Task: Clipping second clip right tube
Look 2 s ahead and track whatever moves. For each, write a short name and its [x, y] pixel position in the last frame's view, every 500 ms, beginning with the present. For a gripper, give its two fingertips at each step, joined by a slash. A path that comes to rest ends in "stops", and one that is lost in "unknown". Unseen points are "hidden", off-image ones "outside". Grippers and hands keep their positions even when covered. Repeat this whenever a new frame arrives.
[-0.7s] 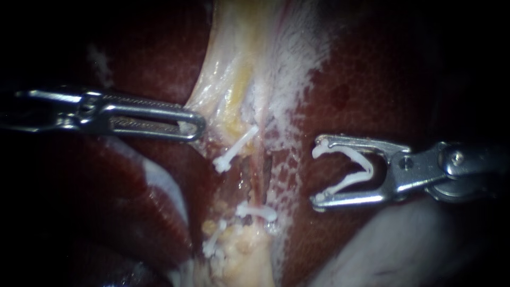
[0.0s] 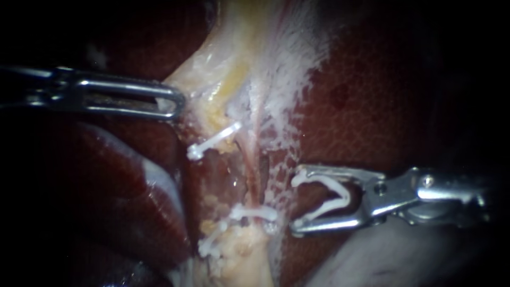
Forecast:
white surgical clip: [322, 198] [286, 204] [256, 208] [250, 211] [250, 212]
white surgical clip: [214, 141] [203, 139] [203, 144] stops
left gripper: [186, 104]/[181, 108] [173, 98]/[169, 102] [172, 104]/[168, 109] stops
right gripper: [296, 171]/[292, 231] [265, 180]/[255, 232] [237, 186]/[226, 233] [230, 193]/[218, 233] [226, 203]/[221, 219]

